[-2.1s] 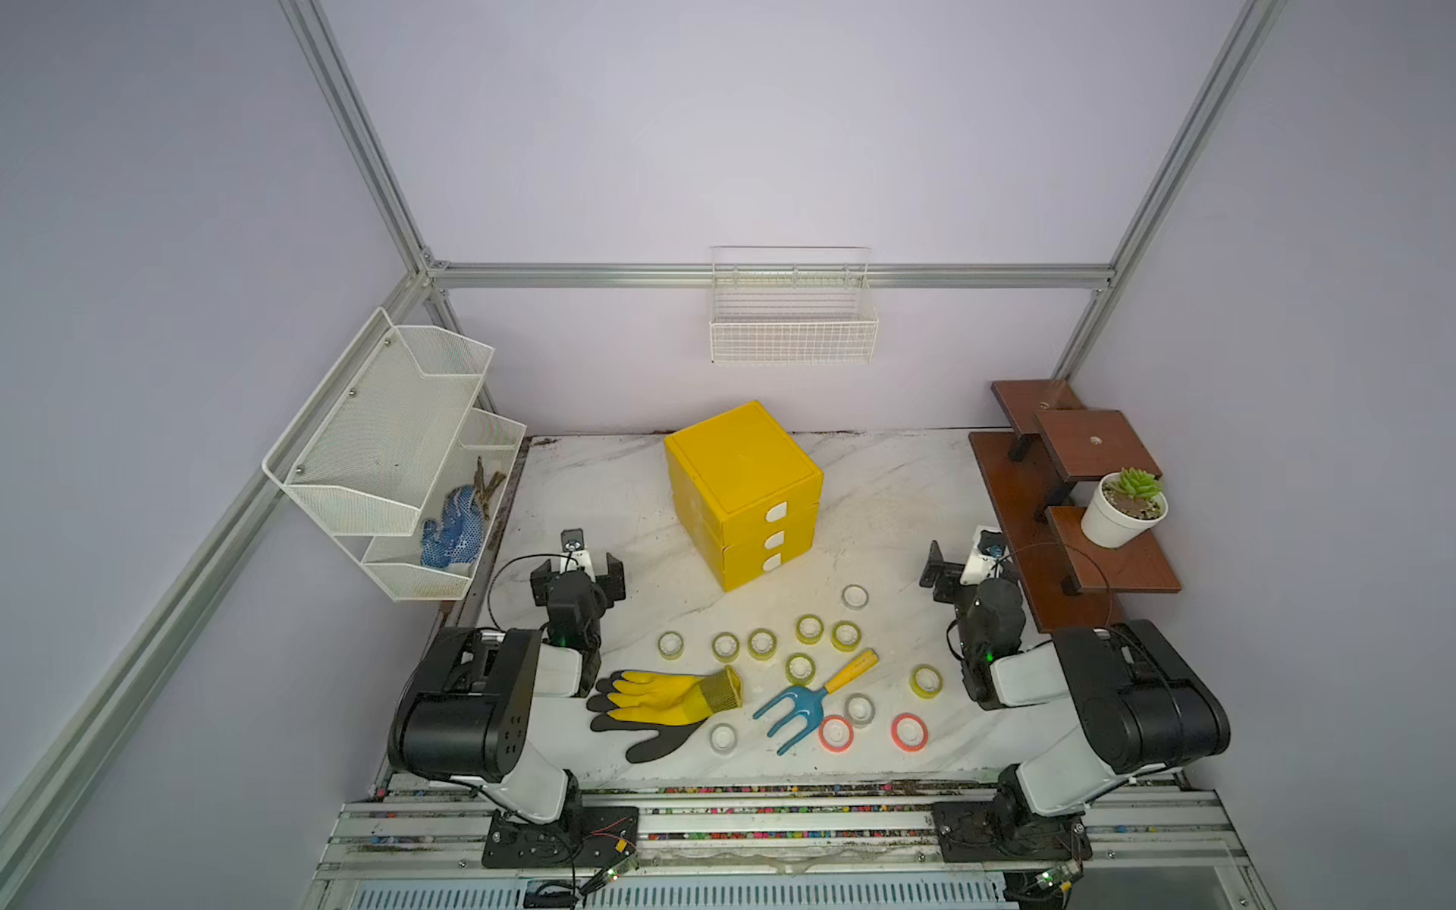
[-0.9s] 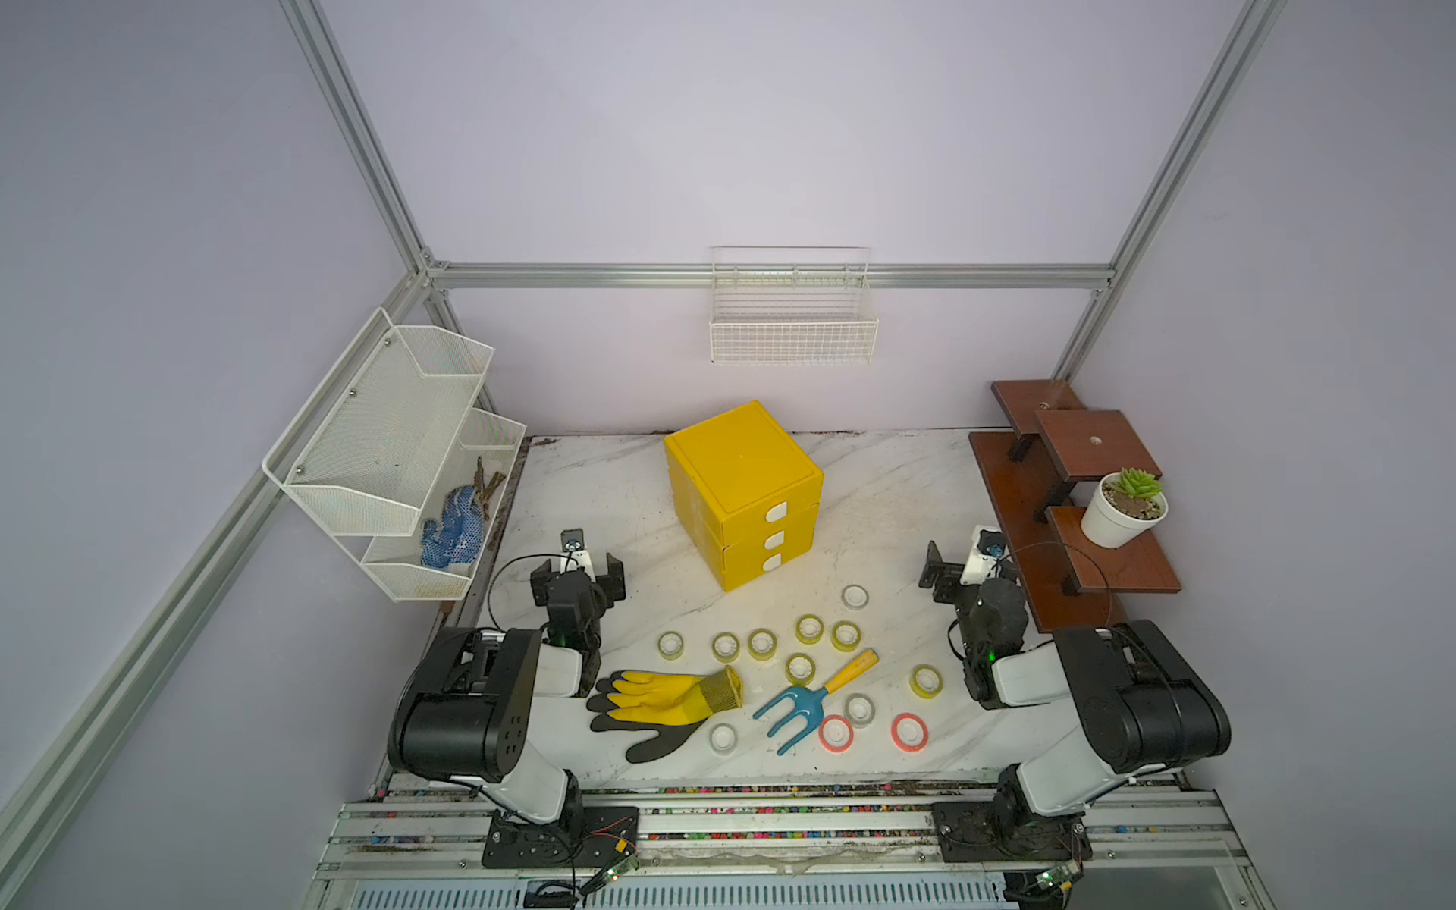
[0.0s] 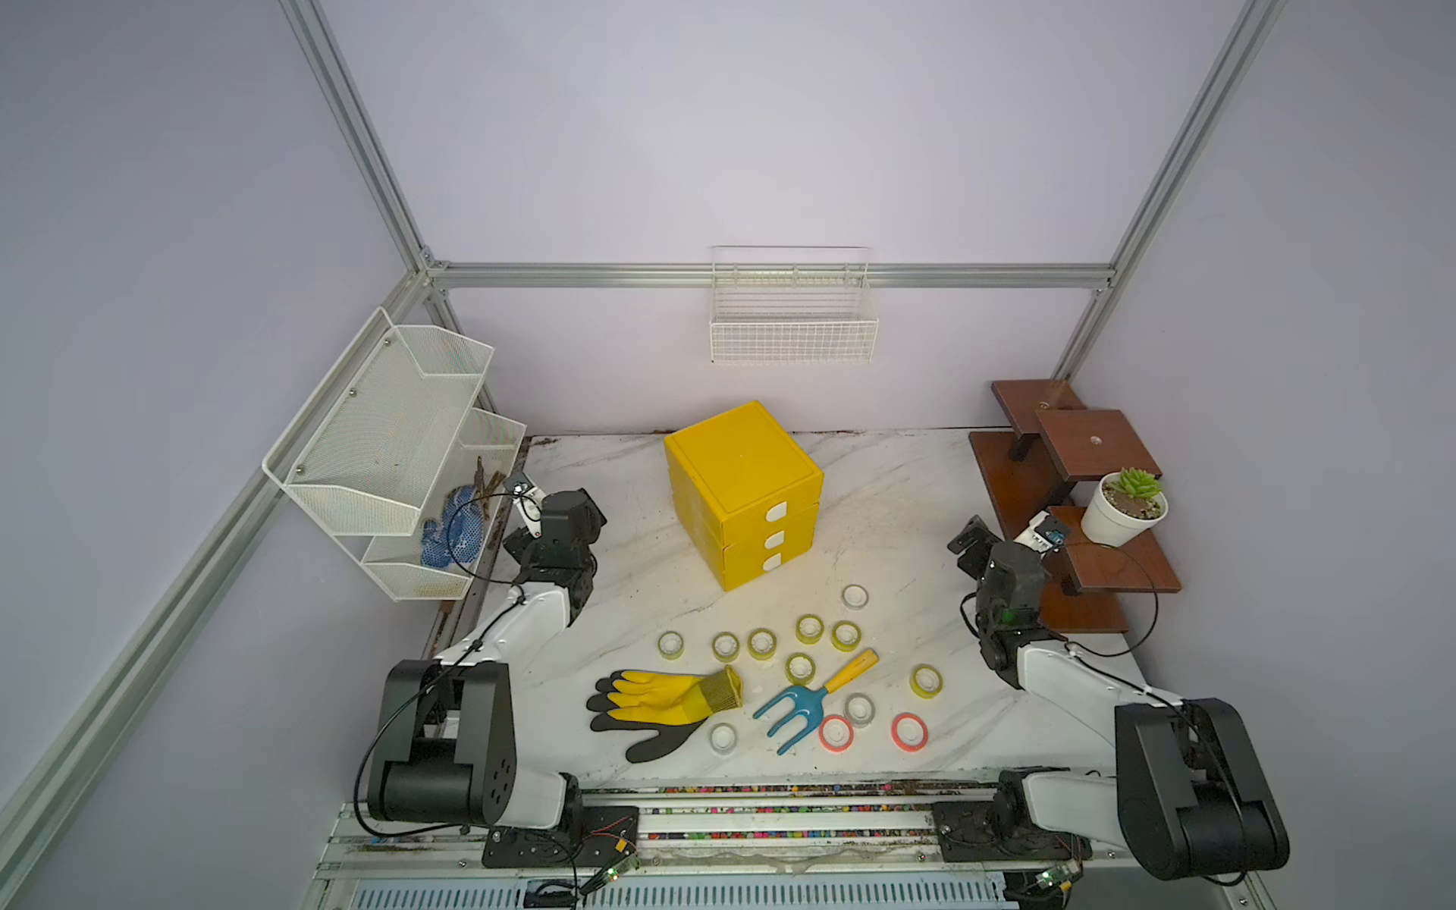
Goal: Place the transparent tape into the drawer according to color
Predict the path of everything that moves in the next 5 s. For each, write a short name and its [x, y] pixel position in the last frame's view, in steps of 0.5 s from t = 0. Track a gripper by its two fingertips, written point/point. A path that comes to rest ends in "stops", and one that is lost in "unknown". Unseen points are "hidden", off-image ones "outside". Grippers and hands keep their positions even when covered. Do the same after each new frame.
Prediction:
yellow drawer with white handle: [749, 480] [749, 480] [749, 480] [749, 480] [750, 477] [751, 475] [753, 474] [753, 473] [753, 473] [761, 482] [783, 498]
robot's left gripper: [522, 530]/[572, 497] [557, 523]/[598, 487] [625, 479]/[668, 454] [639, 485]/[686, 467] [655, 491]/[703, 475] [681, 489]/[729, 476] stops
robot's right gripper: [976, 518]/[1021, 553] [957, 512]/[995, 543] [859, 516]/[882, 528] [811, 493]/[827, 499] [811, 472]/[831, 482] [794, 494]/[806, 513] [782, 489]/[789, 509] [778, 490]/[783, 509] [778, 489]/[781, 503] [789, 502]/[791, 514] [819, 522]/[818, 534]

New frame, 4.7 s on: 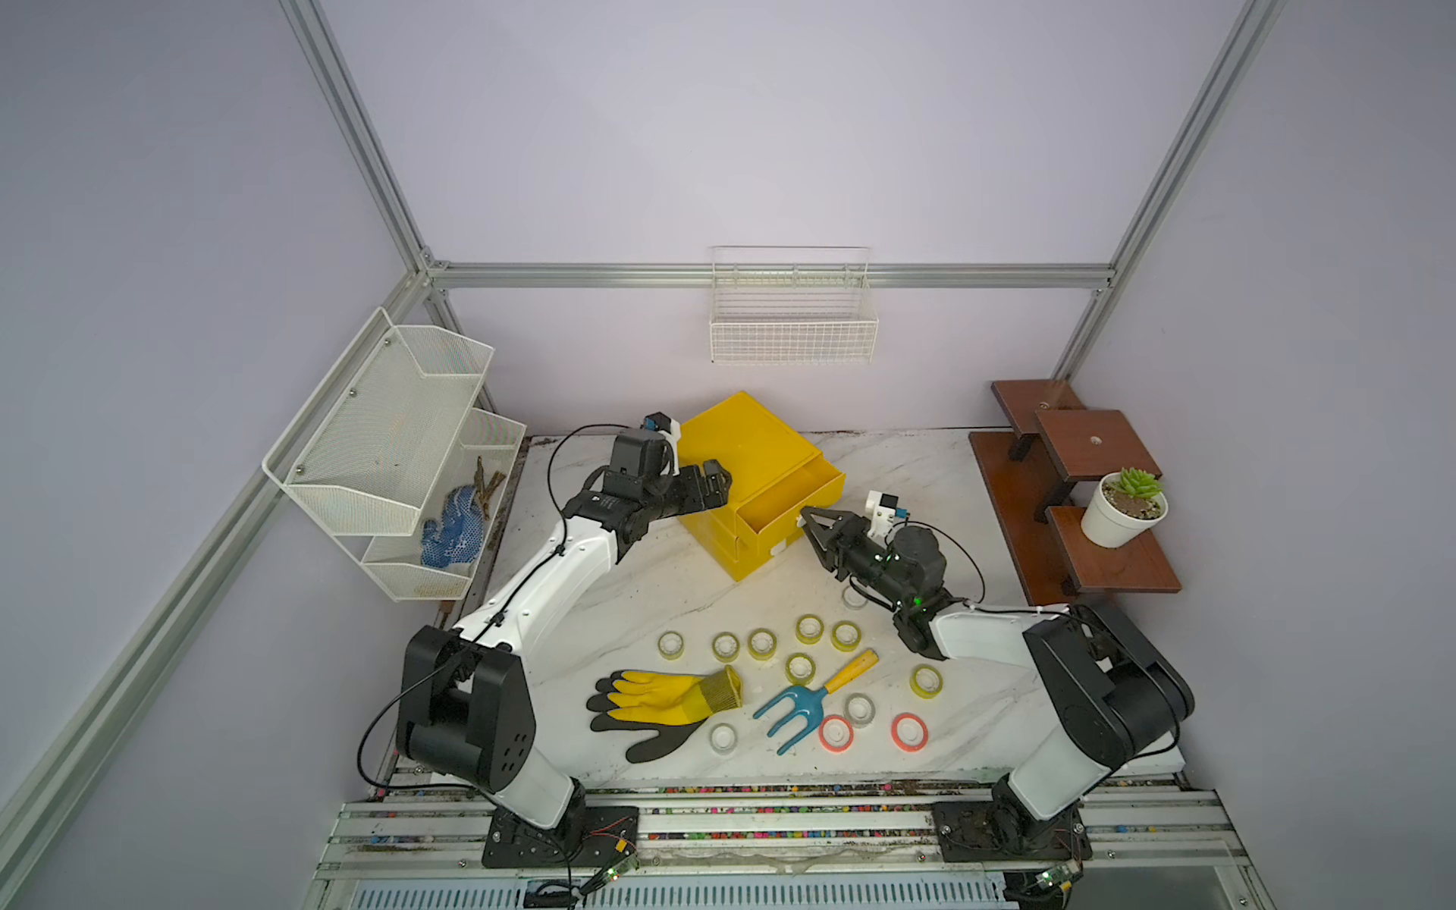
yellow drawer with white handle: [773, 491] [791, 504] [801, 512] stops
yellow tape roll: [926, 680] [926, 680] [926, 680] [926, 680] [926, 680] [926, 680] [926, 680] [926, 680] [925, 680] hidden [908, 564]
robot's left gripper: [682, 489]/[730, 478] [682, 489]/[730, 478] [682, 489]/[730, 478] [678, 490]/[727, 478] [654, 509]/[706, 497] [647, 541]/[699, 530] stops
robot's right gripper: [803, 512]/[803, 525] [830, 529]/[830, 541] [839, 534]/[839, 554] [856, 542]/[862, 566] [880, 564]/[903, 583] [896, 615]/[927, 632] [905, 652]/[943, 668] [909, 670]/[948, 684] [907, 677]/[939, 687] [899, 662]/[926, 672] [899, 558]/[923, 566]

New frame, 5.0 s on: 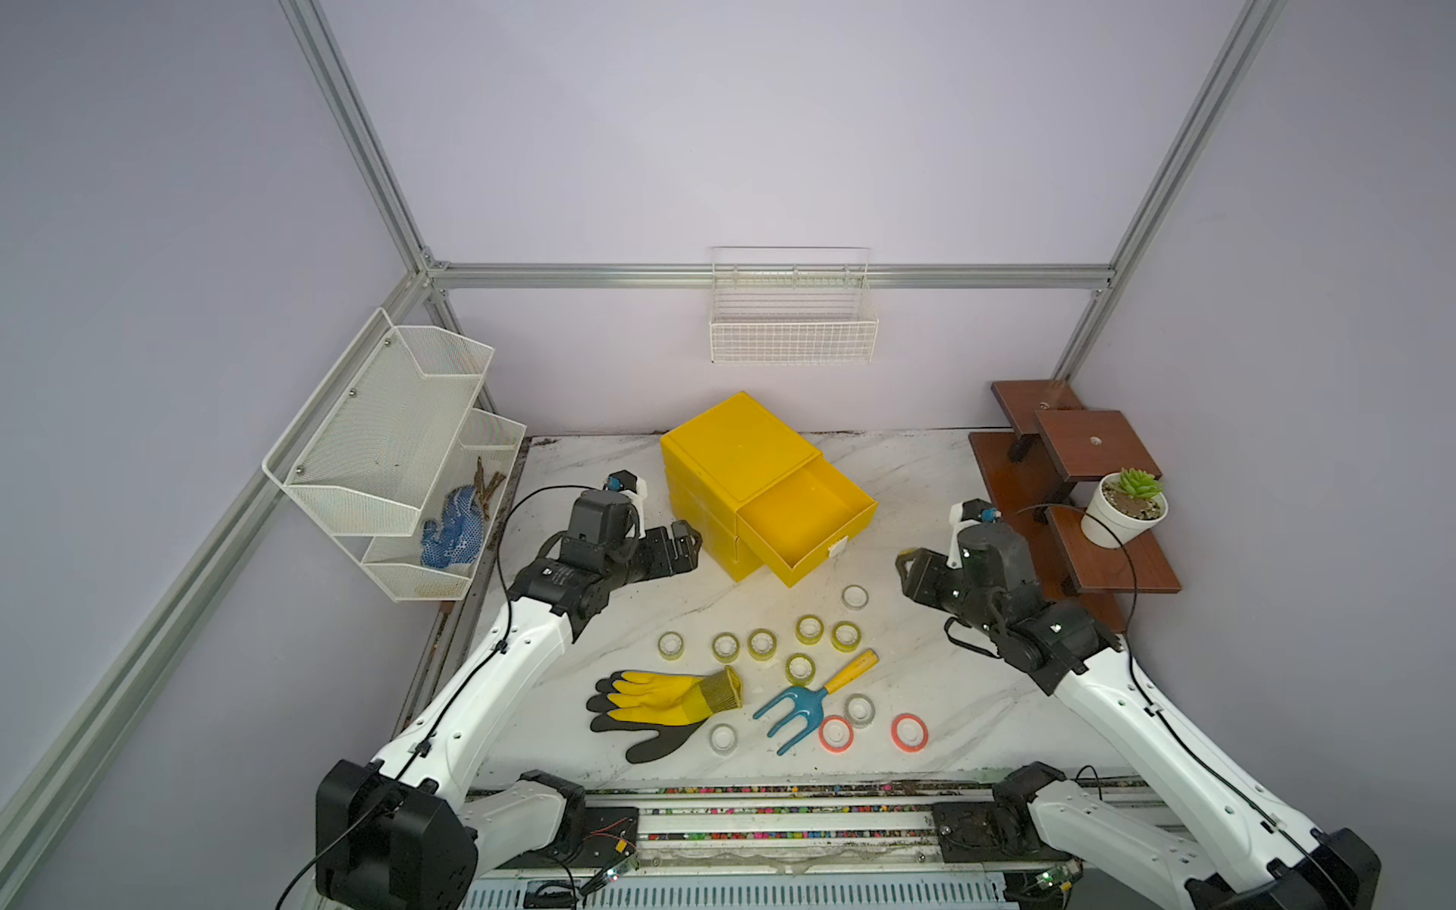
yellow tape roll: [908, 564] [842, 460] [814, 494] hidden [819, 507] stops
robot's left gripper: [648, 549]/[700, 538] [646, 551]/[698, 539] [643, 550]/[695, 538] [643, 553]/[695, 540] [641, 554]/[693, 541] [640, 568]/[696, 558] [633, 636]/[683, 624] [651, 649]/[691, 645] [653, 653]/[685, 649] stops
robot's right gripper: [899, 558]/[923, 567] [828, 458]/[851, 463] [805, 494]/[831, 492] [799, 503]/[829, 498] [796, 480]/[831, 476] [839, 540]/[870, 535] [848, 585]/[876, 581] stops

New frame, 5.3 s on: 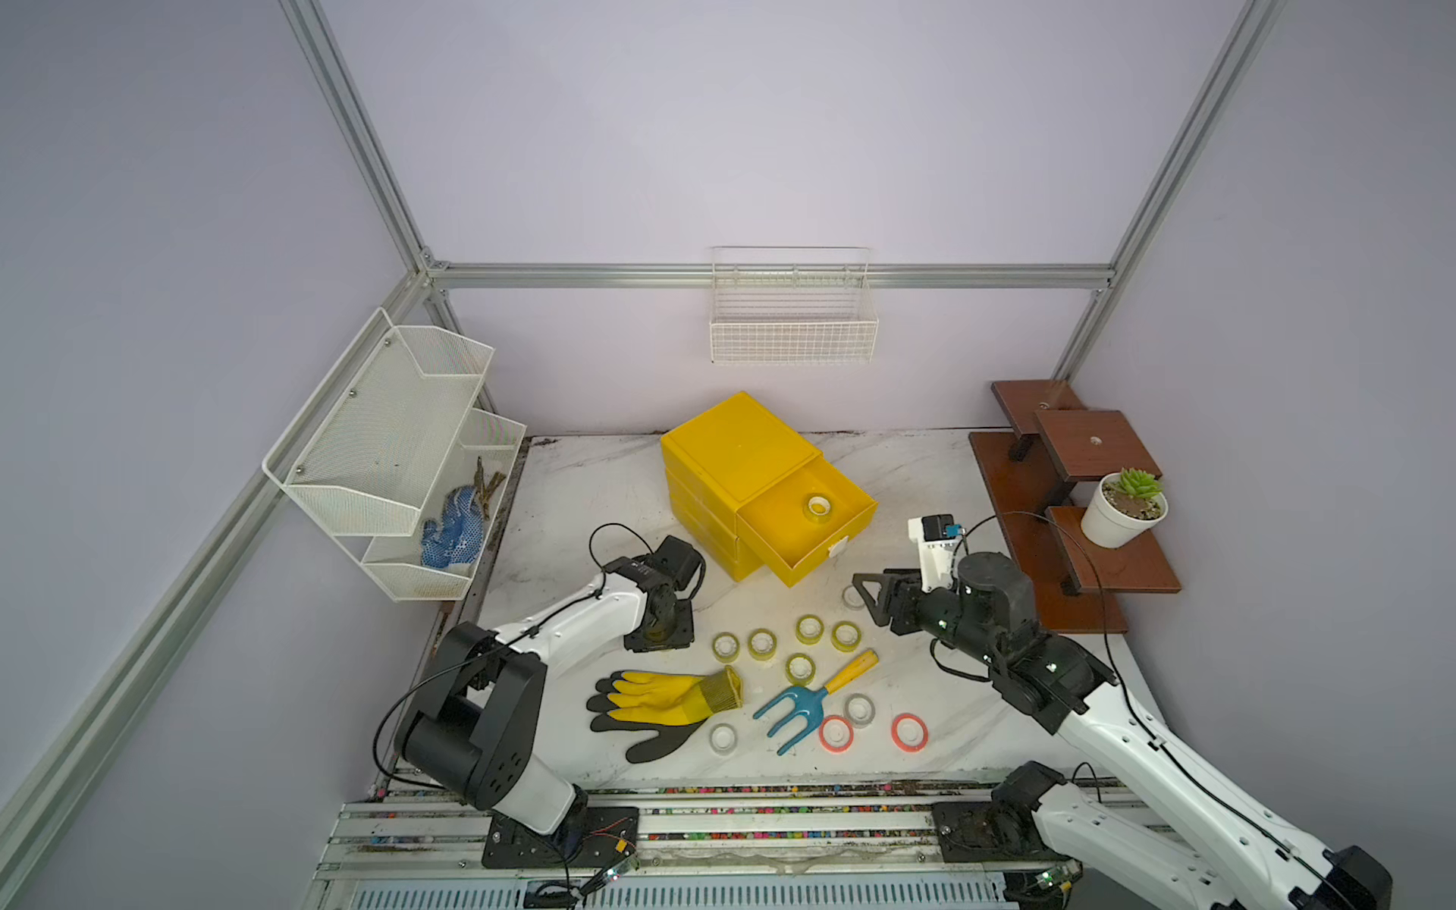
yellow tape roll: [846, 635] [846, 635] [846, 635] [846, 635] [846, 635] [846, 635] [846, 635] hidden hidden hidden [867, 498]
robot's left gripper: [654, 640]/[678, 637] [668, 530]/[695, 528] [784, 517]/[808, 523] [784, 527]/[821, 538] [750, 497]/[812, 513] [633, 550]/[699, 551] [616, 576]/[678, 564] stops
robot's right gripper: [853, 579]/[881, 575] [856, 574]/[884, 571] [872, 567]/[902, 565] [877, 568]/[908, 568] [875, 573]/[909, 574] [850, 626]/[885, 628] [828, 637]/[862, 638] [830, 630]/[859, 630] [855, 627]/[882, 629] [903, 585]/[930, 594] [849, 495]/[873, 496]

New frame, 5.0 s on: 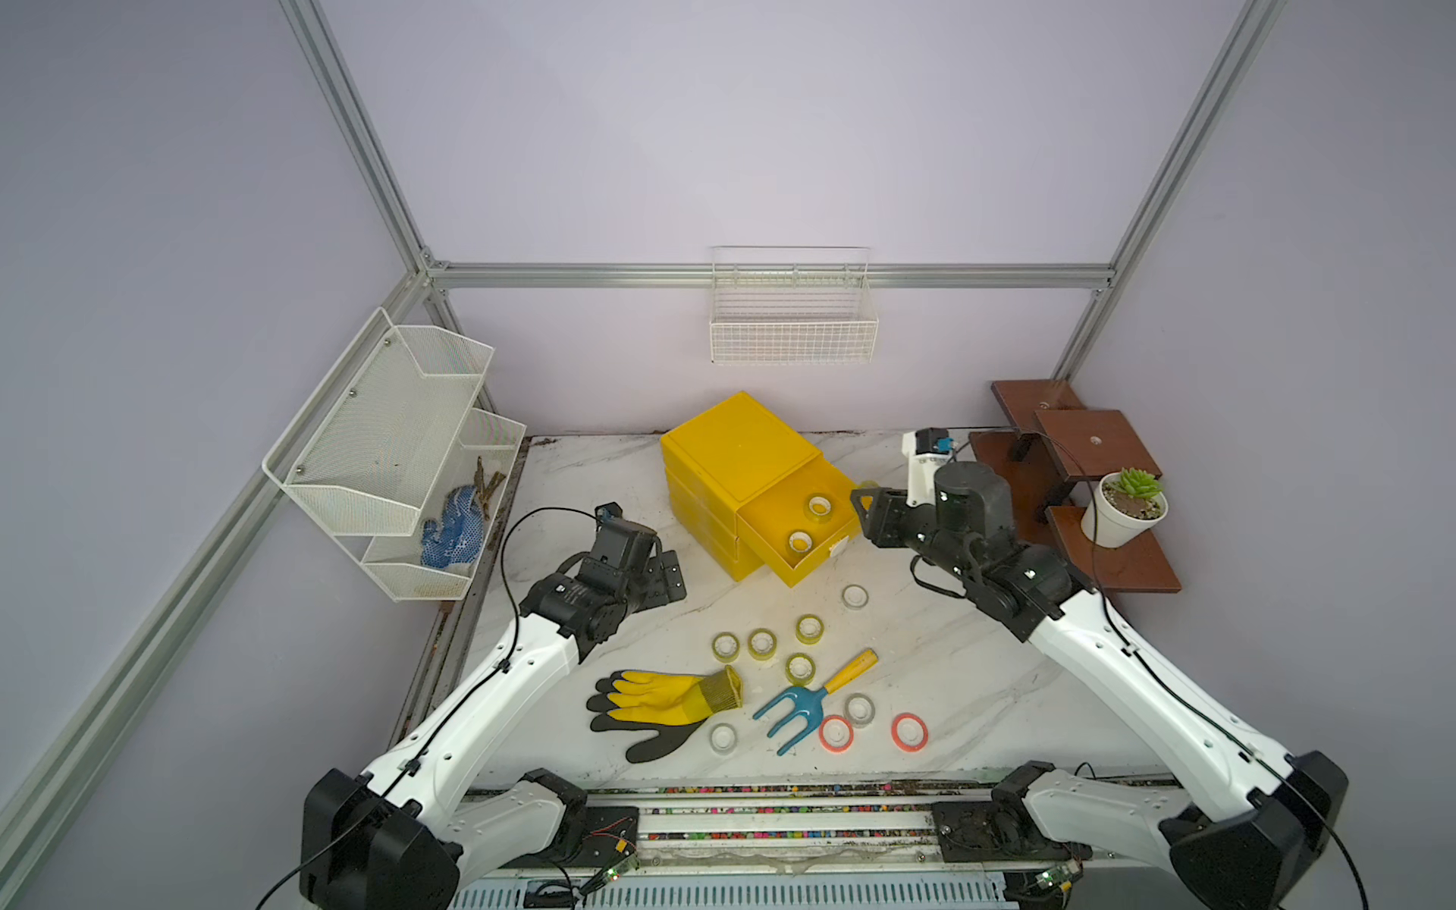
yellow tape roll: [867, 498] [798, 512] stops
robot's left gripper: [614, 587]/[673, 571] [617, 589]/[676, 574] [624, 594]/[682, 580] [630, 598]/[688, 586] [670, 621]/[722, 618] [697, 646]/[745, 655] [689, 653]/[732, 664] [666, 640]/[708, 643] [673, 629]/[716, 629] [665, 619]/[698, 615] [659, 625]/[684, 621]
robot's right gripper: [849, 495]/[873, 496] [787, 510]/[812, 507] [779, 506]/[813, 501] [814, 497]/[849, 492] [859, 553]/[893, 551] [868, 548]/[906, 548] [878, 544]/[918, 544] stops

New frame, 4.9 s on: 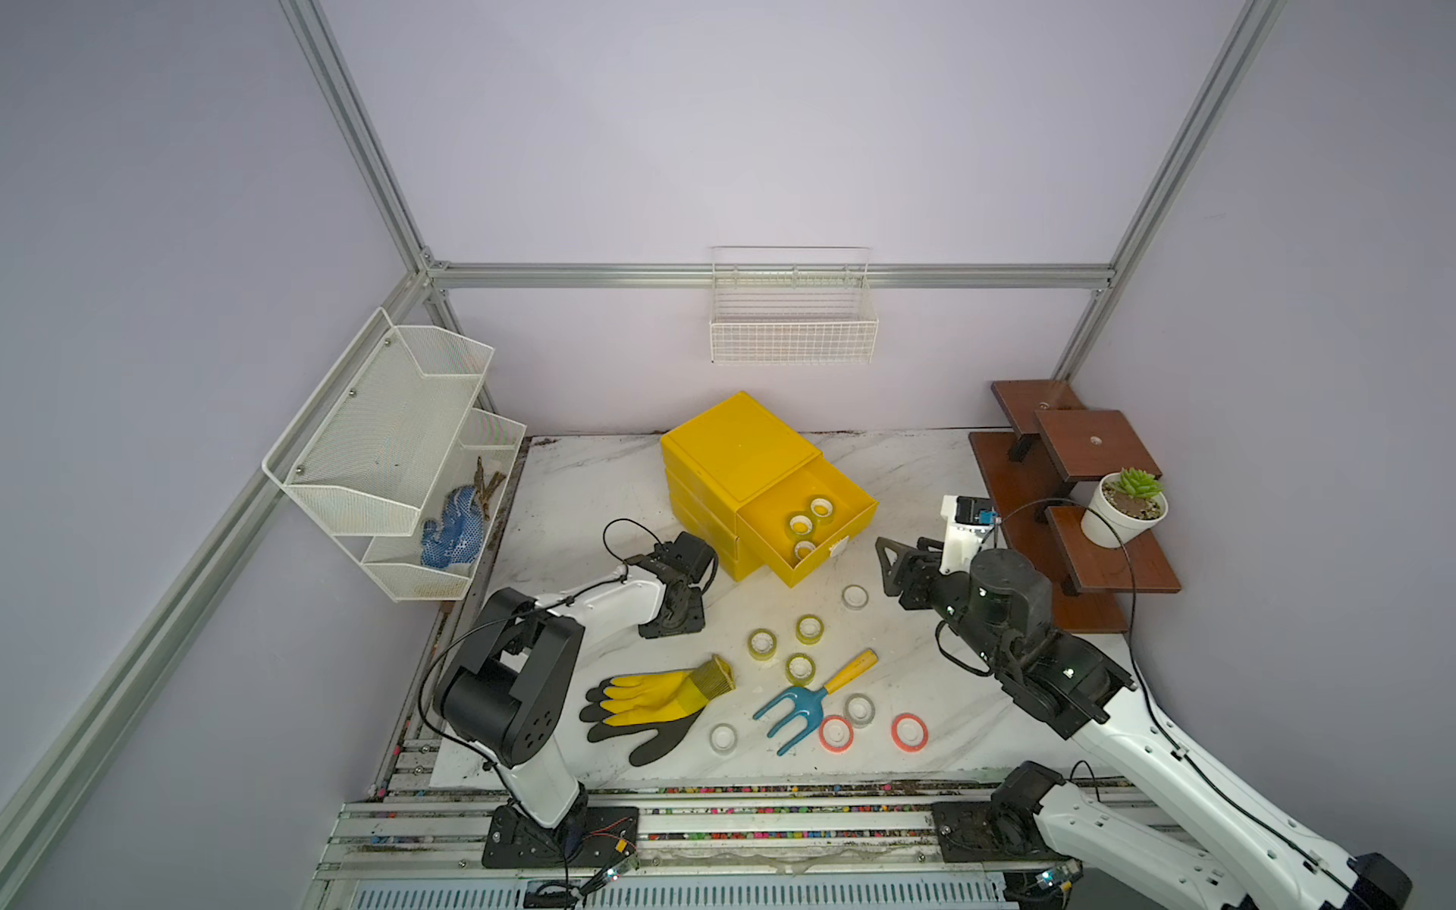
robot's left gripper: [662, 625]/[687, 621] [658, 592]/[683, 589] [746, 512]/[773, 515] [805, 513]/[830, 519] [799, 498]/[847, 510] [756, 468]/[821, 481] [643, 555]/[709, 561] [621, 565]/[687, 563] stops
robot's right gripper: [879, 540]/[918, 541] [880, 539]/[919, 540] [881, 541]/[919, 543] [886, 543]/[924, 546] [882, 546]/[920, 549] [872, 572]/[908, 574] [824, 631]/[858, 629] [783, 664]/[817, 653] [782, 672]/[814, 659] [789, 669]/[819, 657] [801, 659]/[827, 650]

